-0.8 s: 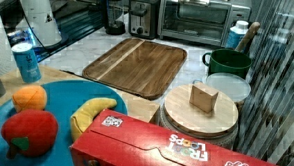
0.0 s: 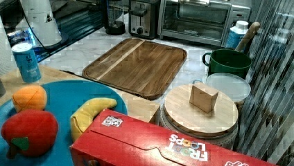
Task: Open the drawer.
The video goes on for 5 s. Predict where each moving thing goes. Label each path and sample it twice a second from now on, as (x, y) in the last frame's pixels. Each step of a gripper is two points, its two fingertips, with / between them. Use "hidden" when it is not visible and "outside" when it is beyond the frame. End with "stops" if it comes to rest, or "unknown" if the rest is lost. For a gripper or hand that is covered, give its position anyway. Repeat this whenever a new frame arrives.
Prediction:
wooden drawer with black handle: (77, 119) (77, 119) (77, 119) (77, 119) (77, 119) (77, 119) (77, 119) (77, 119) (77, 119) (80, 115) (86, 108)
black robot gripper: outside outside outside (105, 36)/(129, 29) (106, 47)/(128, 39) (106, 61)/(128, 52) (107, 74)/(128, 65) (102, 82)/(124, 72) (97, 89)/(121, 80) (99, 89)/(123, 80) (106, 83)/(130, 75)

